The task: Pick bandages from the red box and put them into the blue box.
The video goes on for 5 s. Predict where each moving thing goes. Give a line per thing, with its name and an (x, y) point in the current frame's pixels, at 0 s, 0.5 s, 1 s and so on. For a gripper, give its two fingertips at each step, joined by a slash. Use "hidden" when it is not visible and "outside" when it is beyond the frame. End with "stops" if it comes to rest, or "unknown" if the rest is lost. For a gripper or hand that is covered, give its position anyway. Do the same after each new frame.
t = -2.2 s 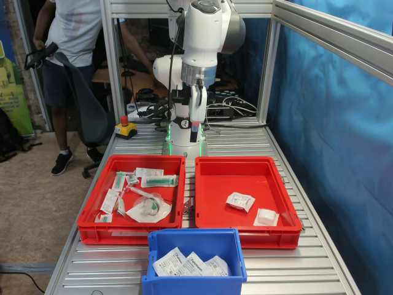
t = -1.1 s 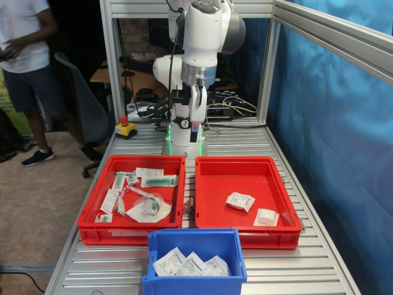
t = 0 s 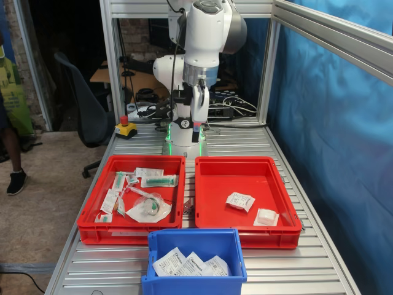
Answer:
gripper: (192, 124)/(194, 137) (206, 130)/(210, 143) (224, 148)/(230, 161) (234, 169)/(242, 184) (240, 176)/(250, 191) (240, 180)/(249, 195) (238, 184)/(247, 199) (237, 188)/(245, 204) (236, 194)/(245, 210) stops

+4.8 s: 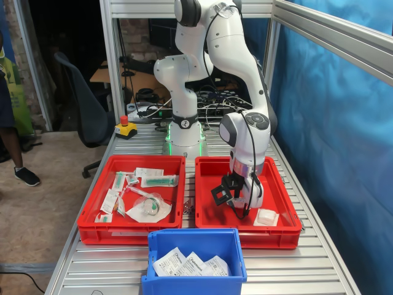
white wrapped bandage packet: (240, 202) (241, 201) (242, 201) (245, 201) (245, 194) (237, 183) (223, 170) (214, 176) (210, 196) (205, 210) (202, 210)
gripper: (237, 194)/(245, 211) (238, 197)/(244, 208) (240, 201)/(242, 204) (242, 203)/(244, 206) (243, 197)/(245, 199) (232, 183)/(233, 186) (216, 170)/(217, 172) (207, 175)/(206, 176) (204, 198)/(204, 200) (199, 213)/(199, 215) (196, 213)/(196, 215)

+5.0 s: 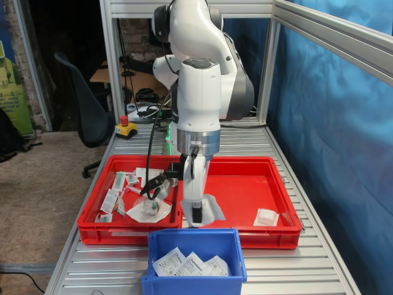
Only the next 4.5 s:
white wrapped bandage packet: (202, 210) (202, 210) (207, 259) (214, 272) (221, 273) stops
gripper: (196, 213)/(196, 215) (196, 212)/(196, 215) (196, 210)/(195, 216) (197, 209)/(195, 218) (203, 205)/(200, 222) (220, 184)/(222, 198) (211, 155)/(214, 166) (190, 137)/(189, 148) (177, 134)/(173, 146) (177, 134)/(173, 147)

